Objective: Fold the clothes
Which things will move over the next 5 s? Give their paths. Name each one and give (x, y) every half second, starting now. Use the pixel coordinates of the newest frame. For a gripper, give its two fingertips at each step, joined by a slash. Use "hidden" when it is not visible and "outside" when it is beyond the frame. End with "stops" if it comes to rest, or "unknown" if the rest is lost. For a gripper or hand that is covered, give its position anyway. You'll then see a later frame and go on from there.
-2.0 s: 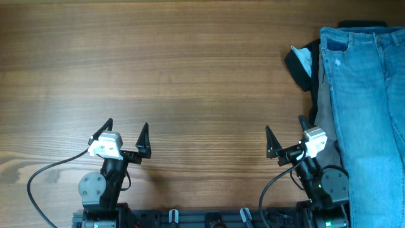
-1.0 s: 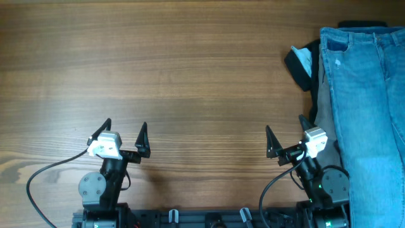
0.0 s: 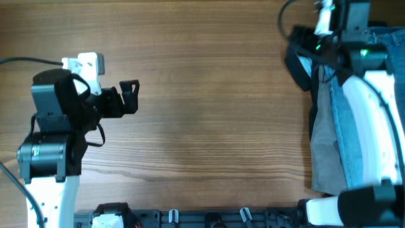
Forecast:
light blue jeans: (370, 120) (370, 120) (370, 120) (370, 120) (370, 120) (378, 106) (262, 128) (221, 136) (187, 139) (153, 142) (148, 134)
robot's left gripper: (101, 84)/(137, 83) (109, 83)/(142, 80) (110, 84)/(143, 81) (111, 85)/(143, 82) (111, 85)/(143, 82) (108, 82)/(142, 80) (11, 86)/(67, 76) (98, 62)/(125, 54) (130, 82)/(131, 82) (26, 138)/(26, 138) (101, 83)/(101, 83)
robot's right gripper: (291, 37)/(322, 42) (313, 44)/(332, 50) (333, 45)/(337, 47) (314, 44)/(329, 48) (327, 52)/(330, 53) (390, 6)/(391, 7) (117, 95)/(141, 69) (249, 39)/(285, 38) (244, 53)/(277, 56) (250, 59)/(284, 62) (245, 67)/(275, 69)

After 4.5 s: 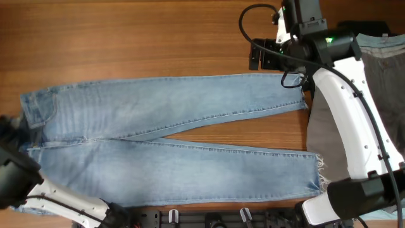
light blue jeans: (153, 142) (148, 134) (143, 127) (140, 120) (145, 117) (149, 114) (153, 111) (136, 107) (119, 103) stops
robot's left gripper: (26, 138)/(26, 138) (101, 83)/(101, 83) (115, 70)/(115, 70) (77, 78)/(93, 67) (78, 105)/(93, 94) (53, 115)/(74, 101) (67, 97)/(69, 96) (133, 114)/(133, 114) (85, 111)/(87, 108) (72, 110)/(80, 101) (73, 122)/(85, 109)
robot's right gripper: (250, 59)/(284, 62) (245, 67)/(275, 69) (244, 63)/(275, 66) (239, 39)/(260, 40) (244, 42)/(264, 41) (248, 43)/(249, 43) (294, 15)/(314, 20) (290, 18)/(310, 25) (259, 83)/(280, 88) (266, 123)/(281, 129) (265, 128)/(280, 133)

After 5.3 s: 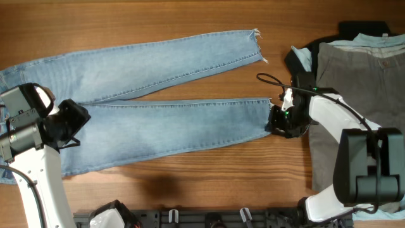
light blue jeans: (118, 104) (128, 104) (135, 105) (135, 105) (140, 100) (143, 97) (153, 98) (164, 99) (175, 101) (149, 106) (128, 111)
robot's left gripper: (74, 123)/(86, 110) (78, 138)/(92, 122) (21, 199)/(20, 179) (31, 197)/(32, 192) (35, 187)/(36, 181) (21, 185)/(24, 169) (24, 172)/(26, 164) (16, 164)/(16, 163) outside outside outside
robot's right gripper: (266, 130)/(272, 133) (294, 105)/(294, 106) (299, 97)/(299, 98) (299, 94)/(300, 94) (301, 94)/(303, 95) (301, 94)/(303, 95) (302, 93)/(303, 94) (307, 97)/(307, 98) (339, 55)/(339, 55) (288, 39)/(288, 39) (266, 18)/(266, 18)

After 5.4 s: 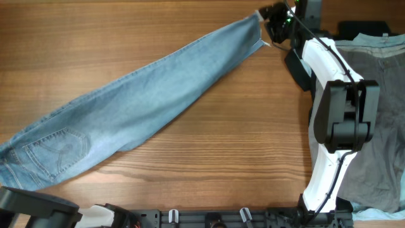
light blue jeans: (127, 110) (126, 110) (126, 110) (130, 112) (137, 115) (143, 118) stops
robot's left gripper: outside outside outside outside outside (46, 158)/(46, 157) (31, 126)/(32, 122) (42, 115)/(49, 105) (47, 118)/(55, 107) stops
robot's right gripper: (258, 8)/(265, 24) (254, 35)/(274, 40) (249, 40)/(260, 42) (268, 54)/(268, 54) (274, 53)/(274, 54) (283, 93)/(294, 97) (259, 60)/(271, 61) (178, 78)/(182, 71) (148, 112)/(150, 97) (149, 109)/(151, 96) (154, 104)/(154, 103)

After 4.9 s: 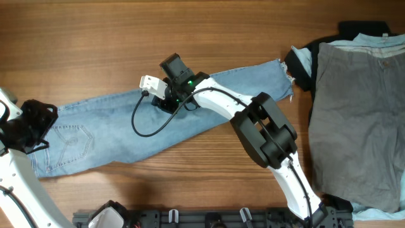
robot's left gripper: (47, 120)/(55, 108) (45, 122)/(54, 108) (65, 109)/(66, 109) (97, 132)/(97, 132) (67, 138)/(67, 138) (111, 108)/(111, 108) (117, 131)/(117, 131) (87, 100)/(92, 96) (85, 100)/(96, 94) (87, 106)/(100, 99) (87, 107)/(100, 99)
robot's right gripper: (154, 104)/(154, 104) (149, 88)/(150, 84) (209, 53)/(235, 44) (261, 92)/(263, 93) (260, 100)/(260, 100) (242, 92)/(243, 92) (245, 99)/(246, 99) (255, 88)/(264, 89) (249, 85)/(269, 87) (253, 83)/(277, 86) (274, 86)/(294, 91)

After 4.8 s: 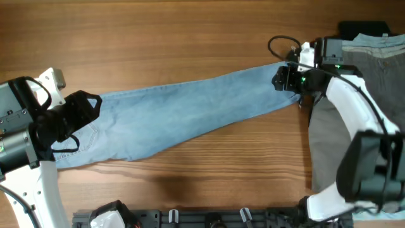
light blue jeans: (147, 117) (147, 117) (147, 117) (147, 117) (147, 117) (158, 113) (167, 109) (174, 107) stops
robot's left gripper: (87, 107)/(100, 99) (87, 107)/(100, 99) (83, 108)/(97, 100) (83, 108)/(98, 100) (83, 108)/(98, 100) (83, 109)/(98, 100) (83, 109)/(97, 100) (67, 95)/(84, 86) (51, 89)/(73, 79) (51, 92)/(75, 82) (101, 92)/(105, 91)
robot's right gripper: (273, 81)/(295, 85) (290, 95)/(308, 103) (282, 90)/(296, 96) (280, 99)/(294, 106) (287, 89)/(303, 97) (286, 92)/(286, 93) (348, 22)/(348, 22) (252, 32)/(253, 31) (146, 93)/(146, 93) (123, 127)/(137, 116) (210, 86)/(210, 86)

